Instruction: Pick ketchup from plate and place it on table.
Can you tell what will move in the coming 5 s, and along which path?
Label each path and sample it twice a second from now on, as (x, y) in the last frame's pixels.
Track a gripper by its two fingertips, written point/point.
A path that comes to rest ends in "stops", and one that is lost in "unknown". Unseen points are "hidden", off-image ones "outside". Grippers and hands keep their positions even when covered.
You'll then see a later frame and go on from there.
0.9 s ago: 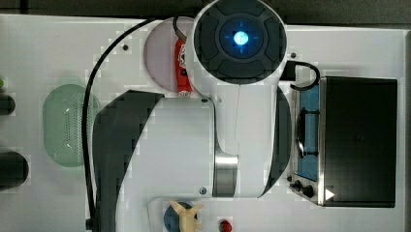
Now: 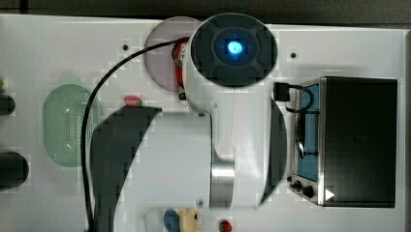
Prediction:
red ketchup bottle: (183, 66) hidden hidden hidden hidden hidden hidden hidden hidden (217, 90) (217, 124)
gripper: (229, 130)/(197, 101) (211, 114)/(182, 95) (203, 92)/(173, 84) (199, 80)/(172, 74) (200, 73)/(174, 71) (197, 71)/(173, 70) (194, 62)/(175, 61) (194, 64)/(175, 62) (210, 56)/(188, 51) (236, 90)/(214, 83) (229, 138)/(210, 131)

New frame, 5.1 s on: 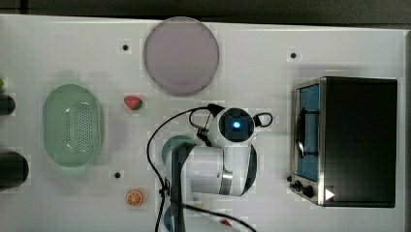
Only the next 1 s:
gripper: (228, 146)/(210, 139) (228, 152)/(206, 144) (231, 140)/(205, 129)

